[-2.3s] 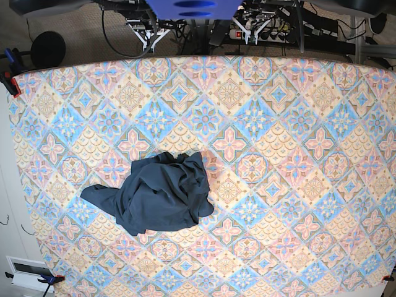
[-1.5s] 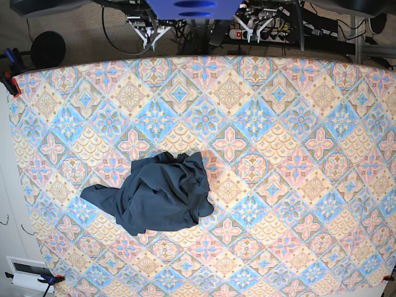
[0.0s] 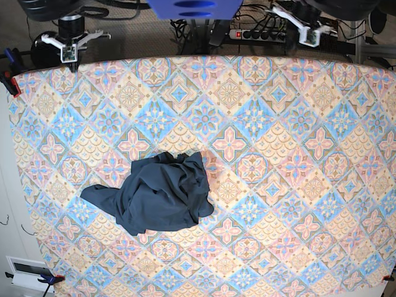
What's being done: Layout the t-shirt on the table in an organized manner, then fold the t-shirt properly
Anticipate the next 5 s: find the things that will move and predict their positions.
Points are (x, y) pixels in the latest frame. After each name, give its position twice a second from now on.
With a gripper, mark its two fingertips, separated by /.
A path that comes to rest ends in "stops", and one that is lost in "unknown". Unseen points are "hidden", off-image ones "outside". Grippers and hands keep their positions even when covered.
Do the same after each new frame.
dark blue t-shirt: (158, 194) (158, 194) (158, 194) (158, 194) (158, 194) (158, 196) (152, 203) (128, 196) (114, 187) (114, 185) (124, 178)
robot's left gripper: (292, 48)/(292, 48) (290, 91)/(290, 91) (284, 105)/(272, 105) (275, 99)/(264, 99) (275, 98)/(264, 99) (275, 99)/(264, 99) (279, 99)/(268, 99) (278, 117)/(266, 117) (246, 152)/(234, 150) (200, 165)/(186, 164) (173, 161)/(160, 161)
robot's right gripper: (75, 63)/(75, 63) (153, 112)/(153, 112) (190, 144)/(176, 153) (211, 154)/(199, 165) (202, 172)/(192, 181) (184, 175)/(183, 176) (185, 225)/(184, 225) (51, 219)/(50, 219) (25, 186)/(24, 185) (29, 174)/(28, 174) (29, 175)/(28, 174)

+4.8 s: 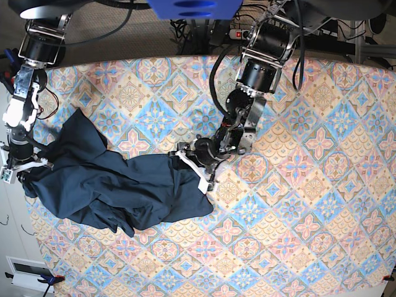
dark blue t-shirt: (114, 184) (138, 169) (161, 155) (169, 141) (170, 138) (171, 138) (195, 143) (179, 135) stops
robot's left gripper: (182, 163)/(169, 162) (174, 169)/(173, 169) (261, 151)/(260, 151) (284, 96)/(274, 95) (289, 146)/(269, 148) (250, 137)/(250, 137) (341, 143)/(341, 143) (342, 95)/(339, 96) (324, 158)/(319, 160) (289, 164)/(267, 162) (289, 150)/(268, 149)
robot's right gripper: (29, 176)/(28, 176) (29, 175)/(28, 175) (42, 158)/(42, 158) (53, 138)/(52, 138) (51, 131)/(51, 131) (51, 132)/(51, 132) (56, 133)/(56, 132) (53, 131)/(52, 131) (59, 142)/(49, 139) (106, 178)/(88, 179) (109, 178)/(93, 184)

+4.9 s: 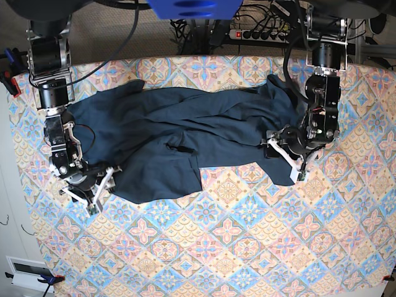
dark blue t-shirt: (179, 135) (179, 135) (148, 167) (149, 166) (166, 166) (194, 166) (222, 166) (222, 166) (222, 166) (222, 166) (193, 166)
robot's left gripper: (289, 153)/(268, 152) (289, 153)/(268, 151) (302, 157)/(281, 160) (269, 176)/(248, 177) (223, 176)/(222, 176) (300, 155)/(300, 155) (357, 148)/(351, 152) (356, 149)/(350, 152) (355, 149)/(349, 153) (346, 151)/(340, 154) (328, 172)/(322, 174)
robot's right gripper: (112, 185)/(96, 191) (110, 169)/(107, 171) (59, 223)/(57, 222) (67, 234)/(54, 236) (71, 189)/(57, 193) (78, 187)/(64, 192) (105, 168)/(92, 176) (111, 179)/(97, 184) (111, 177)/(97, 179) (107, 166)/(103, 166) (57, 173)/(56, 173)

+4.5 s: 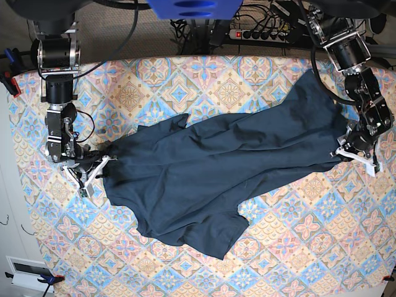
dark blue t-shirt: (222, 166) (193, 166) (164, 165) (158, 165) (162, 166) (171, 165) (160, 166) (160, 166) (161, 168) (189, 173) (200, 174)
robot's left gripper: (346, 151)/(340, 154) (328, 172)/(322, 174) (323, 167)/(314, 168) (285, 179)/(263, 172) (283, 182)/(281, 181) (323, 197)/(319, 197) (324, 160)/(305, 164) (268, 113)/(250, 114) (255, 120)/(254, 121) (318, 150)/(317, 150) (320, 135)/(320, 136)
robot's right gripper: (107, 166)/(103, 166) (57, 173)/(56, 173) (33, 156)/(32, 156) (32, 161)/(31, 161) (32, 161)/(31, 161) (36, 161)/(35, 161) (41, 158)/(41, 158) (42, 159)/(41, 159) (41, 159)/(41, 159) (49, 159)/(48, 158) (76, 155)/(63, 158)

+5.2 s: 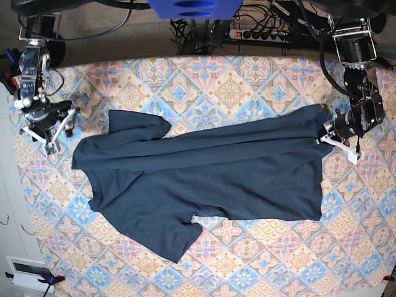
dark blue t-shirt: (200, 174) (199, 174) (199, 173) (197, 171) (195, 161) (196, 156) (197, 155) (197, 155) (205, 146) (214, 136) (216, 132)
robot's left gripper: (320, 136)/(320, 136) (321, 137)/(320, 137) (321, 137)/(320, 137) (326, 137)/(325, 137) (332, 133)/(332, 134) (344, 118)/(338, 120) (341, 89)/(332, 91) (317, 100)/(317, 100) (342, 87)/(342, 87) (349, 69)/(349, 69) (375, 89)/(366, 89)
robot's right gripper: (71, 130)/(57, 134) (108, 115)/(94, 121) (120, 114)/(108, 118) (103, 92)/(102, 92) (104, 55)/(103, 55) (103, 55)/(102, 56) (102, 55)/(102, 55) (102, 55)/(102, 55) (90, 59)/(89, 59) (91, 58)/(90, 59) (87, 56)/(86, 57)

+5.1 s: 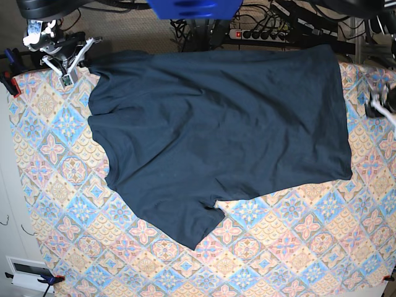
dark blue t-shirt: (216, 131) (216, 131) (216, 131) (216, 131) (216, 131) (216, 131) (215, 132) (209, 135) (190, 143) (180, 147) (186, 153)
robot's left gripper: (379, 107)/(368, 108) (344, 146)/(325, 149) (323, 172)/(322, 172) (322, 204)/(320, 205) (339, 184)/(327, 191) (347, 162)/(334, 172) (347, 159)/(334, 169) (347, 159)/(334, 169) (345, 158)/(331, 167) (308, 169)/(292, 173) (300, 195)/(299, 195)
robot's right gripper: (88, 56)/(87, 57) (88, 57)/(87, 57) (87, 65)/(86, 66) (82, 69)/(69, 73) (80, 150)/(66, 154) (110, 183)/(92, 189) (118, 175)/(102, 181) (109, 177)/(107, 177) (84, 208)/(82, 208) (89, 206)/(75, 205) (71, 178)/(57, 176)

